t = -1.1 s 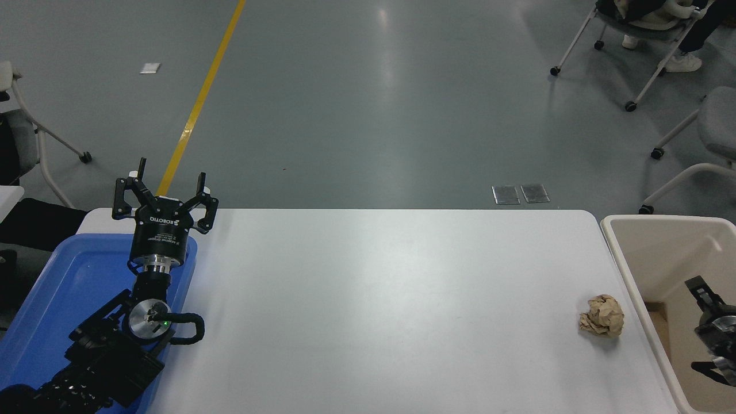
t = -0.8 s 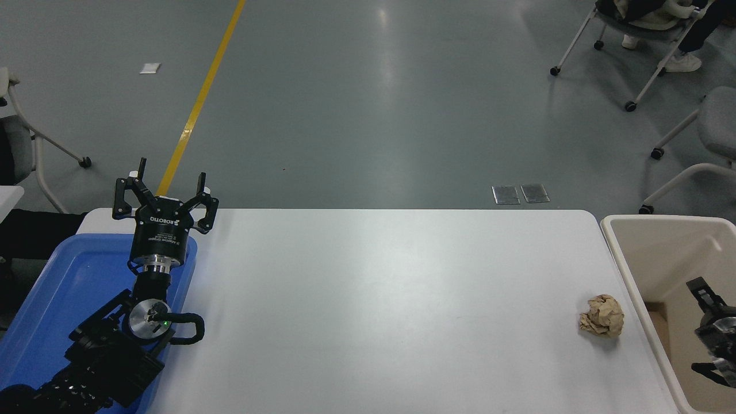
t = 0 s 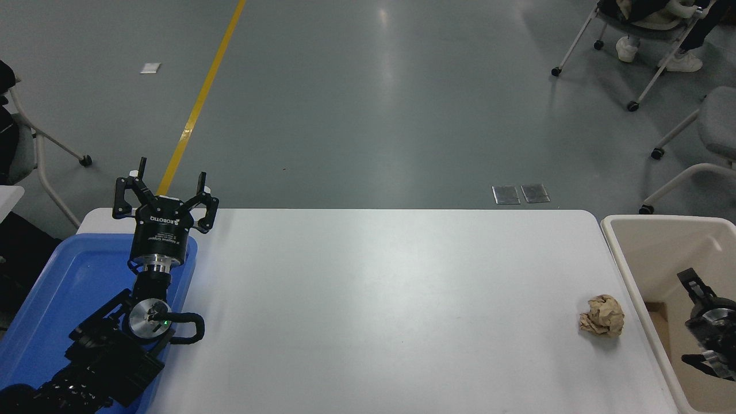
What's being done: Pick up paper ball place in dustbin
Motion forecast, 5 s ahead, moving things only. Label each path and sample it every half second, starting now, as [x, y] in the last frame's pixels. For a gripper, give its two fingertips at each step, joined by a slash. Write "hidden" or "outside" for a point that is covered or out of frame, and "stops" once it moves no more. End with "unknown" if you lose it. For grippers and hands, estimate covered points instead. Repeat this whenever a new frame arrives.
crumpled brown paper ball: [601, 316] [601, 316] [601, 316] [601, 316] [601, 316] [601, 316] [601, 316] [601, 316] [604, 316] [626, 311] [625, 275]
robot's right gripper: [696, 281]/[726, 323] [724, 266]/outside [674, 222]/[722, 249] [587, 239]/[643, 251] [592, 277]/[659, 280] [589, 285]/[651, 292] [578, 298]/[628, 316] [587, 311]/[632, 333] [602, 316]/[602, 316] [630, 315]/[630, 315] [622, 273]/[622, 273]

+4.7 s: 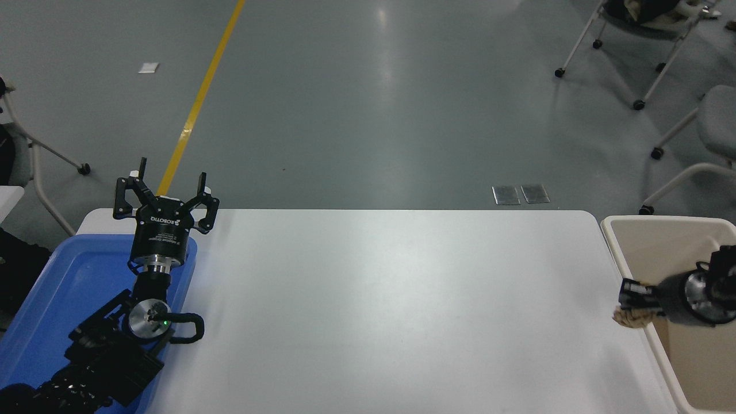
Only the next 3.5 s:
crumpled brown paper ball: [637, 307] [616, 249] [615, 216] [650, 226] [712, 270] [713, 313] [696, 335] hidden
robot's right gripper: [635, 308]/[635, 308] [602, 245]/[602, 245] [590, 223]/[590, 223] [641, 222]/[641, 222] [714, 269]/[714, 269] [720, 324]/[725, 328] [708, 313]/outside [710, 290]/outside

